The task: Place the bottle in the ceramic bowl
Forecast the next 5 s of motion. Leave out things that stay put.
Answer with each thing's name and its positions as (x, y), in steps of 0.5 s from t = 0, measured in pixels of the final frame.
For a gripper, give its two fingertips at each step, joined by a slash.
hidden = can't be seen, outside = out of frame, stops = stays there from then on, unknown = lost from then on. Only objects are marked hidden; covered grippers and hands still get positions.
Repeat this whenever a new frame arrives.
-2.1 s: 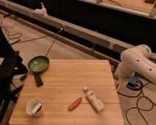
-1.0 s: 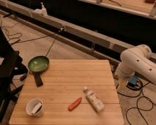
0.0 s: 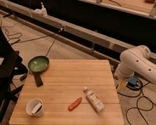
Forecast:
robot's right gripper: (120, 90)/(116, 76) (117, 91)/(115, 77) (110, 94)/(109, 81) (102, 98)/(101, 86) (98, 98)/(98, 86) (97, 97)/(98, 85) (94, 96)/(97, 85) (93, 98)/(99, 87) (92, 101)/(98, 90) (91, 103)/(97, 93) (92, 99)/(95, 95)

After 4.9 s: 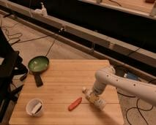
clear plastic bottle with white cap: (95, 99) (93, 94) (89, 86) (80, 80) (70, 76) (70, 74) (63, 70) (54, 66) (49, 64) (44, 62) (40, 59)
robot's right gripper: (92, 101)/(96, 95) (93, 94)/(94, 93) (89, 87)/(89, 86) (76, 79)/(77, 78) (70, 78)/(70, 77) (71, 75)/(71, 75) (63, 72)/(63, 71) (56, 68)/(56, 68) (49, 65)/(49, 64) (41, 62)/(41, 61) (42, 62)/(42, 61)

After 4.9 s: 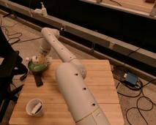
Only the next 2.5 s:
clear plastic bottle with white cap: (40, 60) (40, 56) (41, 57) (39, 60) (40, 61) (41, 62)
robot's right gripper: (42, 62)/(42, 61) (43, 58)/(43, 57) (43, 60)/(43, 57) (40, 66)/(41, 56) (40, 66)/(42, 56) (41, 65)/(43, 54)

